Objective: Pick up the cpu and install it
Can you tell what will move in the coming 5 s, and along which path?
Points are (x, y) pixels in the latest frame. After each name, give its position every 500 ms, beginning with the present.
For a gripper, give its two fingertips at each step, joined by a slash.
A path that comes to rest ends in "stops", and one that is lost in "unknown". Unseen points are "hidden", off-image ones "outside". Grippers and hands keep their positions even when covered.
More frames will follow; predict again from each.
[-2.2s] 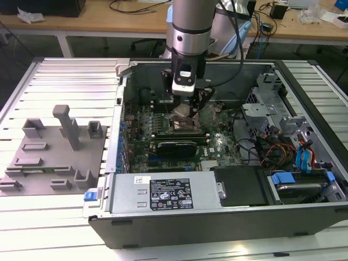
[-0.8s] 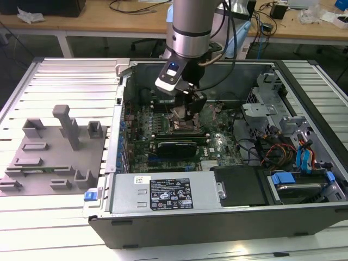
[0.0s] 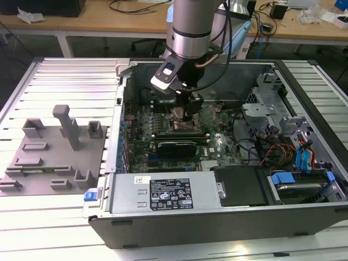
square silver CPU: (181, 113) (181, 113) (182, 113) (184, 113) (185, 114) (185, 114) (185, 115) (185, 116) (184, 119) stops
gripper: (186, 121)/(180, 109) (184, 121)/(180, 110) (184, 121)/(180, 110) (188, 121)/(184, 110) (188, 122)/(186, 110) (188, 122)/(186, 111) (188, 123)/(185, 112) (188, 123)/(185, 112) (187, 127)/(184, 116) stops

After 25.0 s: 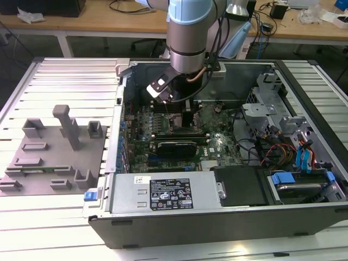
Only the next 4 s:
gripper: (185, 128)/(184, 115) (185, 126)/(184, 113) (185, 125)/(184, 113) (185, 122)/(184, 118) (185, 120)/(185, 119) (183, 120)/(183, 120) (183, 120)/(183, 120) stops

